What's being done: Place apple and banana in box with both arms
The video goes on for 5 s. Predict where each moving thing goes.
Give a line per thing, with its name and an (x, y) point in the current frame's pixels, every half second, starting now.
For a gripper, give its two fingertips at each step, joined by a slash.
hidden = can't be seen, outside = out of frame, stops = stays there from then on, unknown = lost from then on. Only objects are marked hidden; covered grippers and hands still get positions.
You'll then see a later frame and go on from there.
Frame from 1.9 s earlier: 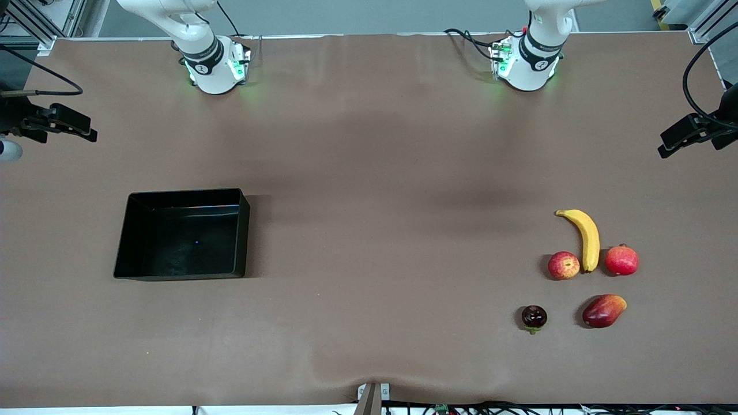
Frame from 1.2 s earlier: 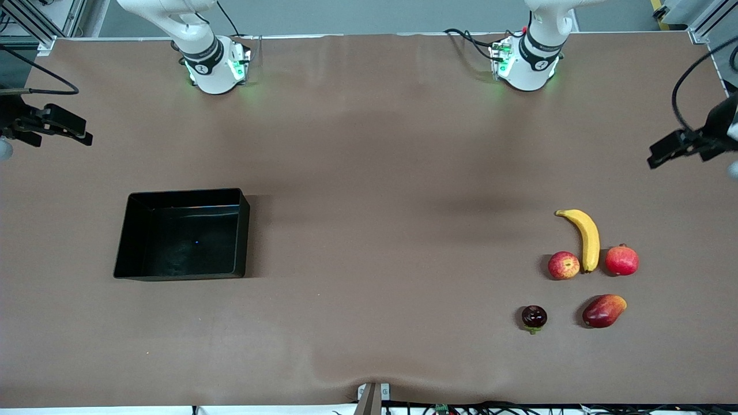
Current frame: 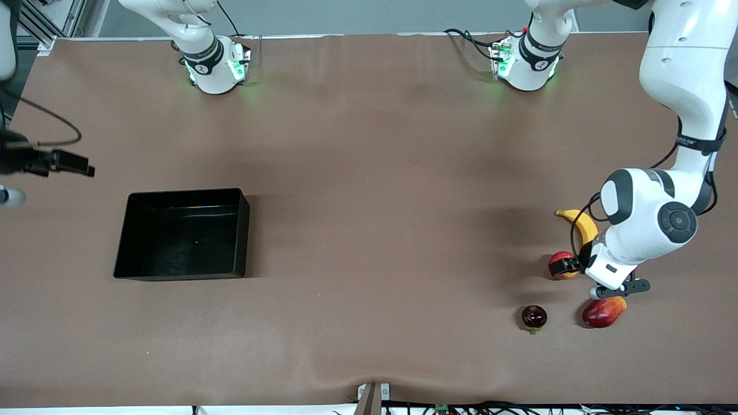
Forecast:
black box: (182, 234) (182, 234) (182, 234) (182, 234) (182, 234) (183, 233) (185, 233) (193, 242) (221, 251) (271, 244) (322, 232)
red-yellow apple: (563, 265) (563, 265) (563, 265) (563, 264) (557, 259) (554, 250) (560, 239) (569, 232) (567, 230) (557, 230) (546, 230)
robot's left gripper: (554, 273)/(585, 267) (551, 272)/(582, 268) (549, 268)/(579, 264) (550, 266)/(575, 263) (548, 260)/(574, 258) (539, 250)/(567, 248) (547, 237)/(578, 233) (556, 233)/(586, 228) (553, 231)/(584, 227) (543, 230)/(574, 226) (534, 230)/(565, 226)
robot's right gripper: (49, 172)/(92, 172) (72, 219)/(108, 216) (96, 243)/(130, 238) (105, 246)/(137, 240) (114, 245)/(140, 240) (121, 243)/(131, 241) (130, 243)/(132, 243) (138, 251)/(139, 250) (162, 256)/(163, 256) (214, 247)/(215, 247) (262, 231)/(263, 231)

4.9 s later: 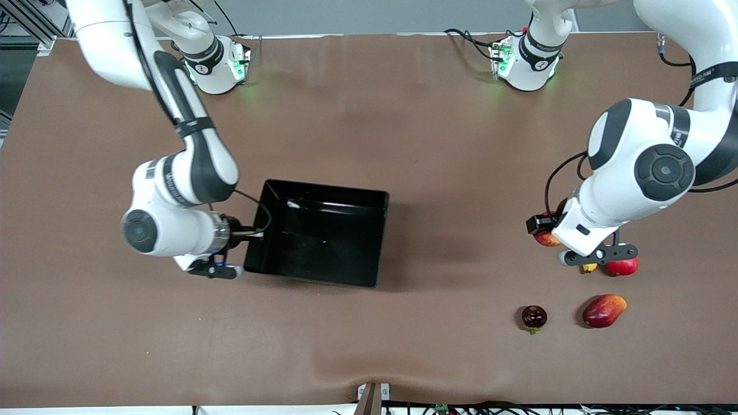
black box: (317, 233) (359, 221) (386, 214) (401, 214) (404, 218) stops
red-yellow apple: (548, 231) (529, 223) (492, 217) (465, 212) hidden hidden hidden hidden hidden hidden (436, 217)
robot's left gripper: (536, 231)/(567, 227) (515, 224)/(547, 219) (477, 217)/(506, 208) (455, 218)/(483, 208) (444, 216)/(471, 206) (435, 220)/(461, 209) (423, 225)/(448, 214) (424, 227)/(446, 213) (421, 224)/(441, 211) (424, 228)/(449, 213) (458, 248)/(488, 229)
robot's right gripper: (257, 233)/(259, 233) (300, 219)/(302, 219) (331, 215)/(333, 215) (345, 215)/(346, 215) (347, 220)/(348, 220) (342, 223)/(356, 223) (325, 234)/(356, 233) (246, 211)/(285, 209) (143, 168)/(186, 169) (72, 137)/(119, 136) (32, 129)/(82, 127)

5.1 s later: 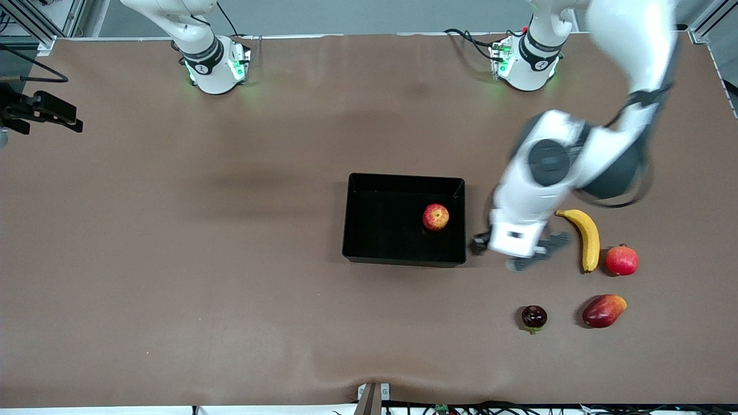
yellow banana: (585, 237) (585, 237) (585, 237) (585, 237) (586, 237) (568, 238) (510, 235) (416, 225) (394, 217) (388, 222) (385, 226)
robot's left gripper: (476, 251)/(507, 233) (587, 246)/(624, 237) (581, 240)/(614, 235) (580, 233)/(609, 227) (581, 231)/(600, 227) (576, 238)/(590, 236) (502, 228)/(516, 224) (406, 219)/(419, 212) (384, 208)/(395, 200) (382, 216)/(394, 208) (379, 219)/(390, 212)
robot's right gripper: (31, 130)/(81, 128) (44, 131)/(89, 129) (40, 143)/(85, 141) (38, 148)/(83, 145) (32, 148)/(79, 145) (34, 150)/(80, 147) (29, 150)/(76, 147) stops

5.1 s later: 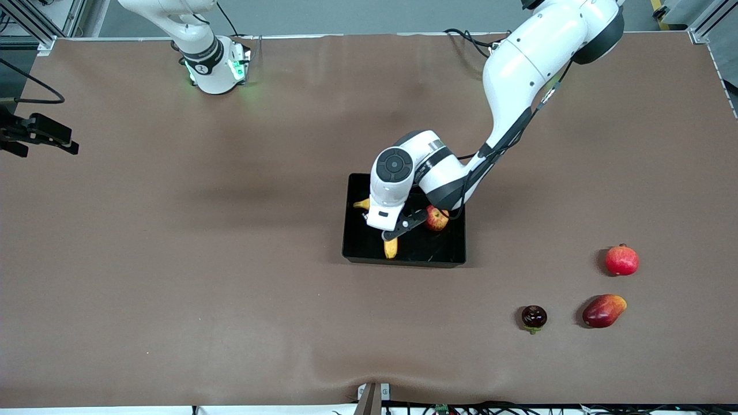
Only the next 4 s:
robot's left gripper: (378, 219)/(389, 213) (377, 227)/(395, 216) (428, 252)/(459, 234) (552, 266)/(586, 244) (617, 225)/(660, 209) (649, 181)/(699, 171) (659, 138)/(710, 133) (627, 120)/(676, 115) (624, 121)/(673, 116)

